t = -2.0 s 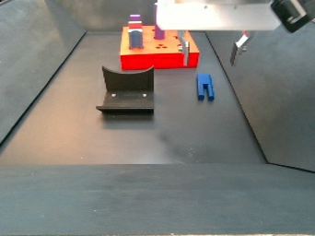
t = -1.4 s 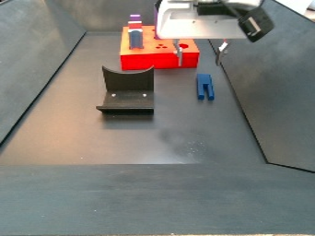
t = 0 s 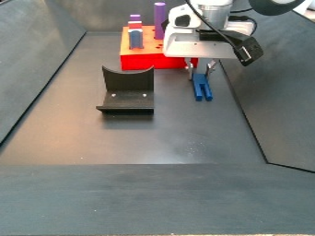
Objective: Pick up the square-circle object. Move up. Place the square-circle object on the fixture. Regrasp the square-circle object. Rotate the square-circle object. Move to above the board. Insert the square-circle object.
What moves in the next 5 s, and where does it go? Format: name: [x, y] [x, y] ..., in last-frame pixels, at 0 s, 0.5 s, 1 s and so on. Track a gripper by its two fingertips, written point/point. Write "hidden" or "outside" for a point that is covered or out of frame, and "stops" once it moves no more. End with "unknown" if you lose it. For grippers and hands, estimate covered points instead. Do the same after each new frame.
blue two-pronged square-circle object: [202, 87] [199, 83] [198, 77] [201, 60] [204, 40] [207, 24] [195, 29] [176, 38] [156, 38] [141, 37] [131, 39]
gripper: [191, 78]/[204, 78] [189, 76]/[201, 77] [188, 69]/[201, 69] [190, 53]/[204, 53] [193, 30]/[208, 31] [195, 13]/[211, 14] [180, 23]/[197, 24] [162, 32]/[179, 33] [145, 34]/[162, 35] [130, 24]/[149, 25] [118, 21]/[138, 23]

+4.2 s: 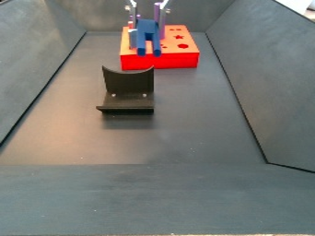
blue two-pronged square-circle object: [148, 36] [136, 38] [129, 40] [129, 55] [130, 75] [129, 84] stops
gripper: [137, 26]/[156, 28] [125, 23]/[144, 24] [117, 21]/[136, 22] [119, 38]/[137, 38] [119, 64]/[136, 63] [119, 66]/[135, 65] [107, 58]/[144, 58] [101, 31]/[142, 31] [100, 7]/[142, 5] [103, 7]/[143, 4] [103, 10]/[144, 5]

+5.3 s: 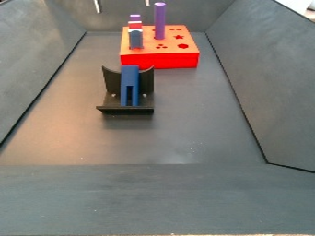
blue two-pronged square-circle object: [129, 85] [129, 85] [129, 85] [129, 85] [129, 85] [129, 85] [130, 85] [139, 77] [164, 51] [190, 24] [210, 0]
gripper: [103, 11]/[144, 6] [103, 10]/[146, 6] [103, 7]/[147, 5] [102, 6]/[146, 3] [109, 40]/[149, 36] [112, 65]/[149, 61] [112, 80]/[147, 77] [131, 76]/[147, 74] [151, 54]/[168, 52] [180, 24]/[200, 22] outside

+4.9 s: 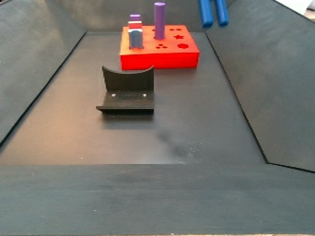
blue two-pronged square-circle object: [211, 0] [207, 0] [204, 0] [206, 0] stops

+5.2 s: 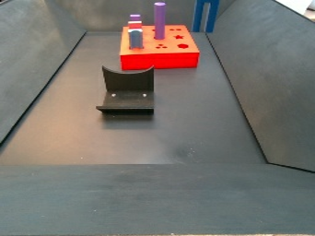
blue two-pronged square-circle object: [207, 0] [206, 29] [201, 53] [197, 74] [196, 79] stops
gripper: outside [213, 27]/[194, 27] [208, 52]/[191, 52] [204, 72]/[188, 72] [209, 78]/[180, 78] [212, 78]/[178, 78] [212, 78]/[178, 78] [212, 78]/[177, 78] [217, 59]/[179, 59] [219, 49]/[183, 52] [215, 47]/[186, 56]

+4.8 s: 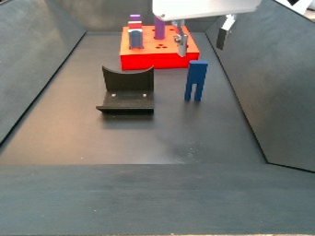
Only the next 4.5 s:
gripper: [217, 48]/[184, 54] [212, 46]/[189, 57] [206, 45]/[195, 59] [200, 44]/[203, 60] [193, 44]/[210, 60] [188, 45]/[216, 58] [184, 47]/[220, 56] [182, 49]/[221, 54] [181, 51]/[221, 52] [181, 64]/[218, 64]

